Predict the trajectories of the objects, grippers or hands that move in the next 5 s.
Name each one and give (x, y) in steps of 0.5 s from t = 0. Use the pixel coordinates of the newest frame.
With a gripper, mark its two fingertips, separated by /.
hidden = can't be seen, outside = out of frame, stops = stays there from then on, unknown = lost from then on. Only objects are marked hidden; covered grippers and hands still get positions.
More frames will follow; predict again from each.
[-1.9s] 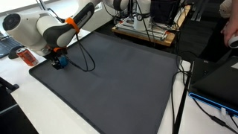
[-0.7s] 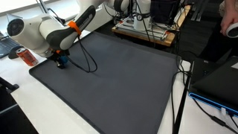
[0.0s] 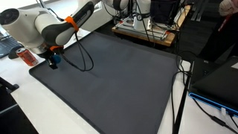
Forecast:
blue dough lump: (55, 60) (47, 60) (43, 64) (50, 66) (59, 67) (69, 68) (77, 61) (73, 54) (67, 48) (50, 44) (50, 44)
gripper: (56, 62)/(56, 62) (48, 63)/(48, 63) (45, 68)/(45, 68) (44, 71)/(44, 71) (60, 69)/(60, 69) (73, 71)/(73, 71) (82, 63)/(82, 63) (82, 55)/(82, 55) (71, 52)/(71, 52) (54, 50)/(54, 50) (54, 50)/(54, 50)

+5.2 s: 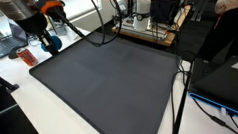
blue dough lump: (51, 44) (54, 33) (61, 22) (73, 19) (81, 26) (93, 44) (105, 70) stops
gripper: (56, 49)/(56, 49) (59, 39)/(59, 39) (69, 28)/(69, 28) (79, 23)/(79, 23) (85, 31)/(85, 31) (84, 37)/(90, 40) (79, 34)/(91, 39) (73, 38)/(85, 43) (67, 31)/(79, 37) (63, 23)/(76, 29) (63, 25)/(76, 31)

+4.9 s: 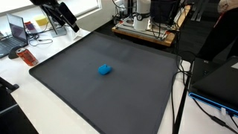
gripper: (64, 24)/(77, 31) (59, 24)/(74, 30) (70, 27)/(87, 34) (95, 47)/(109, 59) (105, 55)/(114, 70) (107, 54)/(114, 71) (108, 57)/(113, 73) (110, 61)/(112, 78) (114, 63)/(115, 80) (114, 62)/(114, 79) (112, 61)/(110, 78)

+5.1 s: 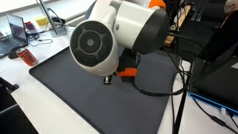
gripper: (111, 61)/(109, 77) (106, 59)/(104, 75) (102, 57)/(99, 74) (97, 55)/(92, 71) (95, 56)/(90, 70) (94, 58)/(90, 71) (93, 61)/(90, 73) (89, 65)/(86, 76) (84, 63)/(82, 73) (79, 57)/(80, 65) (75, 48)/(80, 55)

